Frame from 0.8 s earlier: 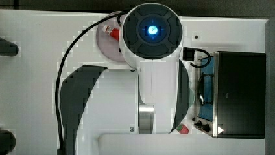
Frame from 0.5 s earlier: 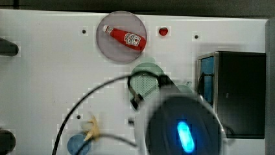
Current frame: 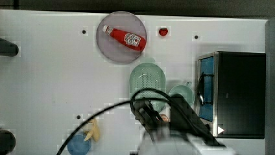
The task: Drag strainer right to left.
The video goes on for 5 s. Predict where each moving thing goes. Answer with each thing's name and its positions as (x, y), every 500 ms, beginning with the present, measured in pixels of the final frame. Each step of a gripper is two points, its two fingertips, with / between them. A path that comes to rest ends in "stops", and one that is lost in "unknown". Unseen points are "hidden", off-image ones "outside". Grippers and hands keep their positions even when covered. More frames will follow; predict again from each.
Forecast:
green oval strainer: (147, 88) (147, 88) (147, 88) (147, 88) (147, 88) (141, 89) (126, 88) (109, 89) (97, 87) (85, 84) (70, 84)
gripper: (169, 136)/(147, 107) (155, 115)/(142, 95) (147, 104)/(141, 85) (145, 102)/(142, 84) (135, 105)/(133, 88) (129, 105)/(127, 88) (113, 104)/(113, 86) (97, 105)/(96, 88) (84, 99)/(84, 82) (74, 97)/(75, 80) (62, 100)/(63, 83)

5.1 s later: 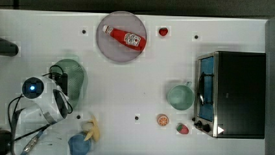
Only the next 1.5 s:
gripper: (58, 99)/(58, 81) (52, 99)/(52, 81) (59, 101)/(55, 84) (80, 85)/(68, 62)

